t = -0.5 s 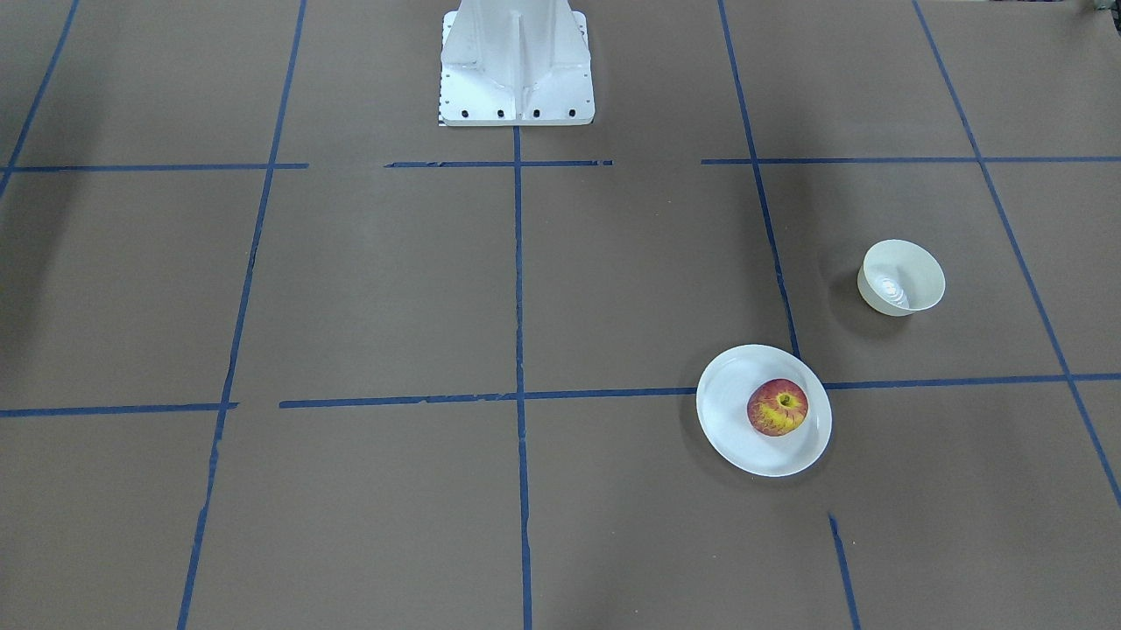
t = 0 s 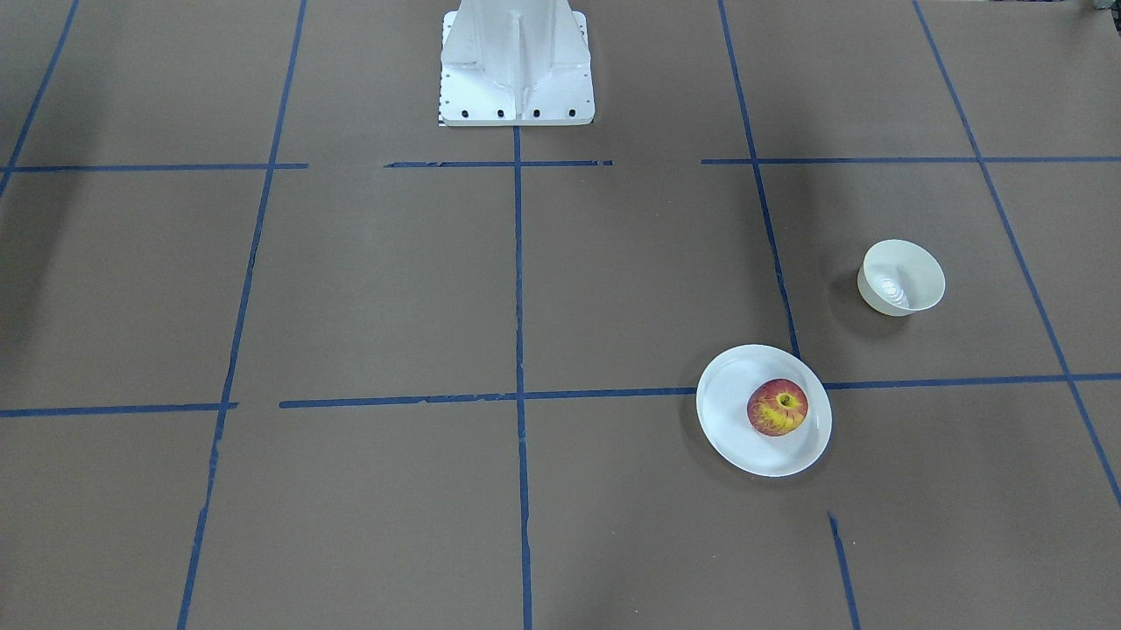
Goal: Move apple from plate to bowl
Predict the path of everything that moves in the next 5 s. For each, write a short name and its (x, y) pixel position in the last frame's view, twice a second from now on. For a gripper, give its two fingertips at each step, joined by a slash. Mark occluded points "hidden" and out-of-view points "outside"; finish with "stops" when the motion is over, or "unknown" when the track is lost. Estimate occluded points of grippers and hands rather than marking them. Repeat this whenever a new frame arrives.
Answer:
red-yellow apple: (778, 408) (778, 408) (778, 408) (778, 408) (778, 408) (778, 408) (778, 408) (796, 405) (816, 402) (835, 399) (868, 359)
black robot gripper: outside outside outside (861, 373)/(933, 375) (784, 396)/(848, 398) (763, 401)/(826, 403) (748, 402)/(811, 406) (766, 400)/(829, 402) (785, 398)/(848, 398) (803, 396)/(866, 394) (837, 356)/(899, 353)

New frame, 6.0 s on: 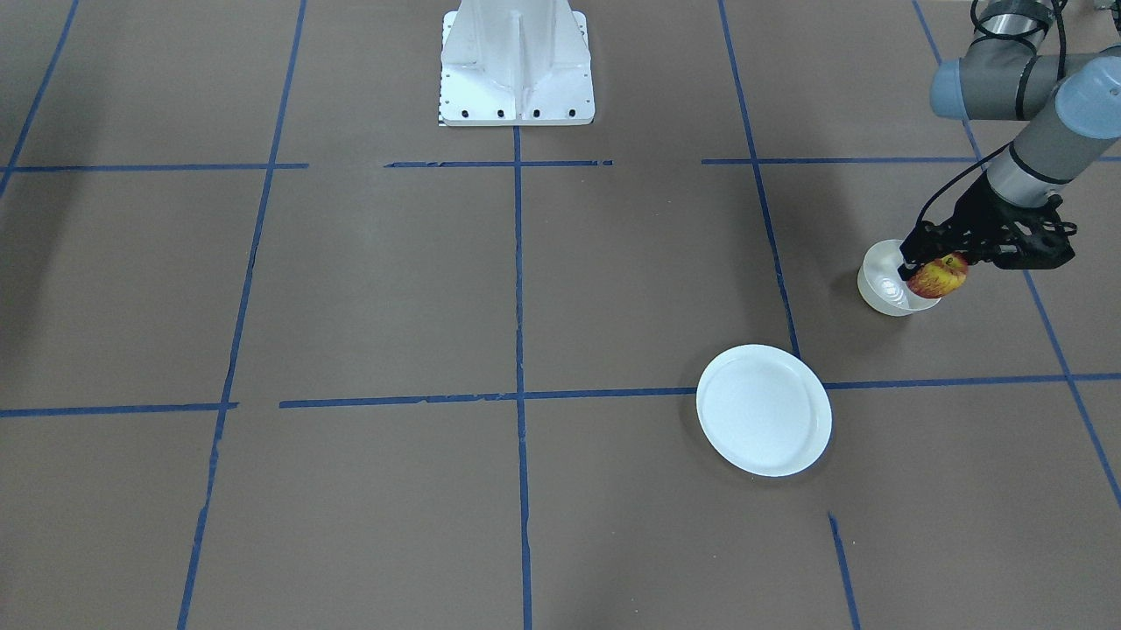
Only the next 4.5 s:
red-yellow apple: (937, 275) (919, 275) (902, 276) stops
black robot gripper: (907, 271)/(967, 266) (897, 270)/(955, 267) (886, 268)/(944, 267) outside outside outside outside outside outside outside

